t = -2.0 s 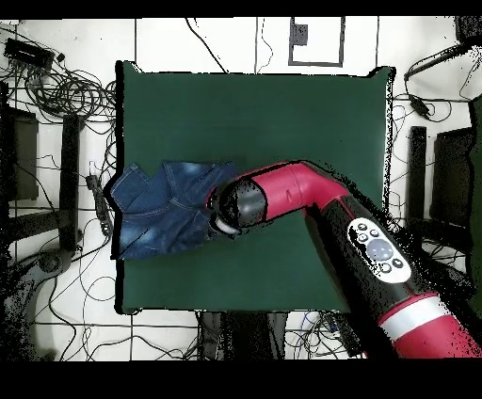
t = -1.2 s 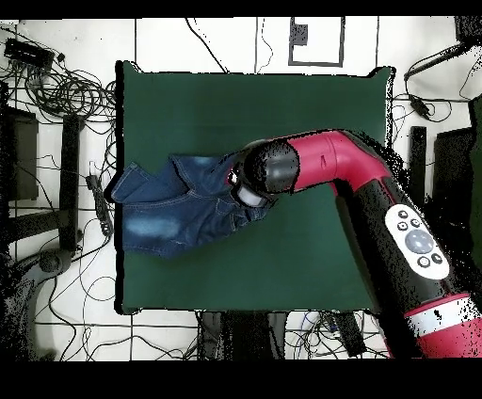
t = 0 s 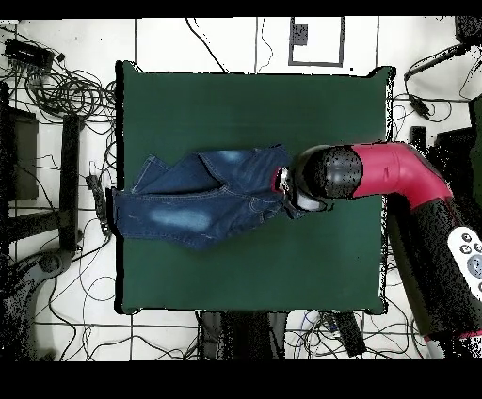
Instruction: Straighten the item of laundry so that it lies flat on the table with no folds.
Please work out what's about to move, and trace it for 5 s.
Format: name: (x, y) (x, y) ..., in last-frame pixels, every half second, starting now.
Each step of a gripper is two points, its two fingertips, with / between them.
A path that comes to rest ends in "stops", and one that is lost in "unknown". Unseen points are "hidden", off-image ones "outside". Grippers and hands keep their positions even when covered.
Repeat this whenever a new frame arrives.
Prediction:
blue denim jeans: (208, 197) (208, 197) (209, 197) (225, 200) (250, 206) (251, 208) (251, 208) (250, 207) stops
gripper: (290, 188)/(290, 188) (290, 189)/(290, 189) (290, 189)/(290, 189) (311, 199)/(311, 199) (343, 224)/(343, 224) (340, 233)/(340, 233) (332, 229)/(332, 229) (320, 230)/(325, 231) (308, 229)/(324, 230) (298, 232)/(314, 233) (293, 240)/(311, 241)

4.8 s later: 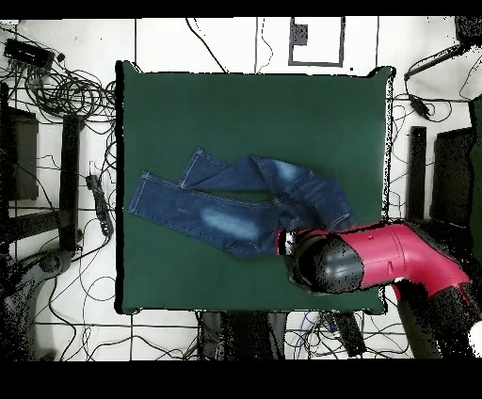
gripper: (291, 237)/(308, 238) (292, 240)/(311, 242) (263, 249)/(280, 249) (238, 251)/(254, 250) (238, 236)/(253, 236) (234, 212)/(248, 214) (229, 204)/(244, 207) (241, 199)/(241, 199) (248, 200)/(248, 200) (243, 201)/(243, 201) (245, 197)/(245, 197)

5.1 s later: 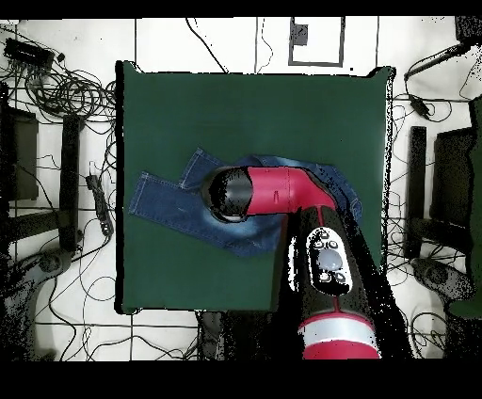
gripper: (246, 197)/(246, 197) (245, 193)/(245, 193) (240, 195)/(240, 195) (233, 185)/(233, 185) (231, 176)/(231, 176) (233, 178)/(233, 178) (231, 179)/(231, 179) (229, 175)/(229, 175) (229, 170)/(229, 170) (227, 162)/(227, 162) (221, 160)/(234, 165)

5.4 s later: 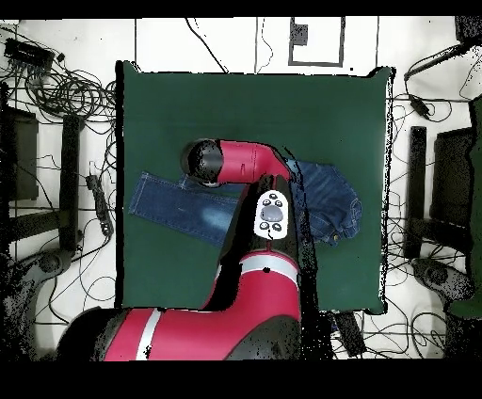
gripper: (222, 161)/(235, 166) (230, 171)/(243, 176) (232, 187)/(245, 192) (228, 186)/(241, 190) (213, 185)/(226, 190) (203, 185)/(215, 192) (210, 190)/(221, 196) (212, 194)/(224, 201) (209, 195)/(220, 201) (200, 195)/(211, 201) (190, 192)/(201, 200)

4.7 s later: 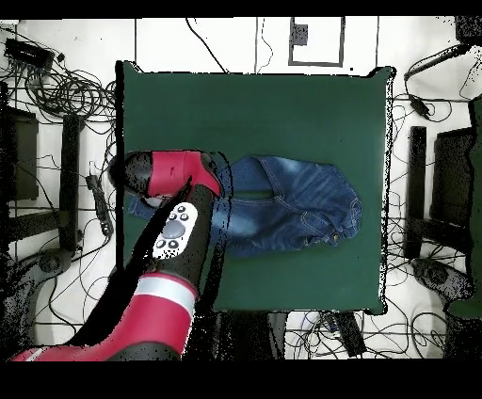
gripper: (191, 195)/(203, 202) (198, 184)/(210, 192) (219, 175)/(230, 184) (222, 175)/(233, 184) (219, 170)/(231, 179) (217, 166)/(229, 175) (214, 166)/(226, 175) (210, 164)/(221, 173) (206, 162)/(218, 171) (207, 170)/(218, 178) (209, 180)/(220, 188)

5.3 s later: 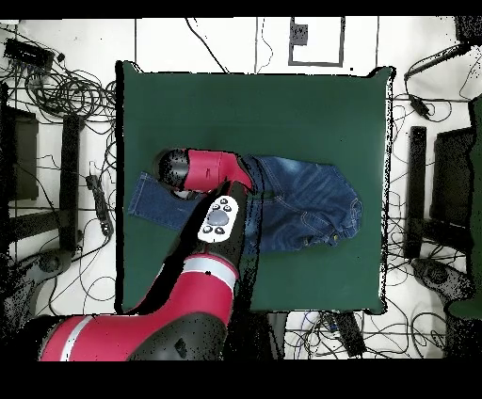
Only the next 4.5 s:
gripper: (210, 182)/(221, 190) (210, 183)/(221, 191) (216, 191)/(216, 191) (216, 196)/(216, 196) (216, 201)/(216, 201) (211, 213)/(211, 213) (218, 220)/(218, 220) (214, 218)/(214, 218) (205, 219)/(205, 219) (210, 215)/(210, 215)

